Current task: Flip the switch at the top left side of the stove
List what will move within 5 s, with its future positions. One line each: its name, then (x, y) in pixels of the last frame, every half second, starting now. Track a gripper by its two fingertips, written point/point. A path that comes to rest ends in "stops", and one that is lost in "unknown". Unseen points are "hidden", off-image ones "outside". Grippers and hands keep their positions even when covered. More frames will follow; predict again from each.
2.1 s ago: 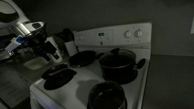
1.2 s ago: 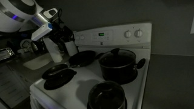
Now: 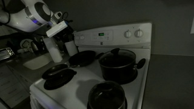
gripper: (74, 36)/(65, 42) (70, 34)/(64, 39) (77, 34)/(75, 36) (75, 32)/(75, 32) (76, 30)/(76, 30) (74, 32)/(74, 32) (74, 35)/(74, 35) (75, 35)/(75, 35) (75, 33)/(75, 33) stops

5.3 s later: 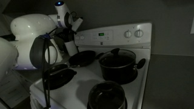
gripper: (76, 34)/(76, 34) (76, 34)/(76, 34) (76, 34)/(76, 34) (76, 34)/(76, 34) (74, 42)/(74, 42) (76, 49)/(76, 49) (76, 48)/(75, 48) (70, 43)/(70, 43) (66, 40)/(66, 40) (69, 39)/(66, 41) (72, 36)/(64, 40)

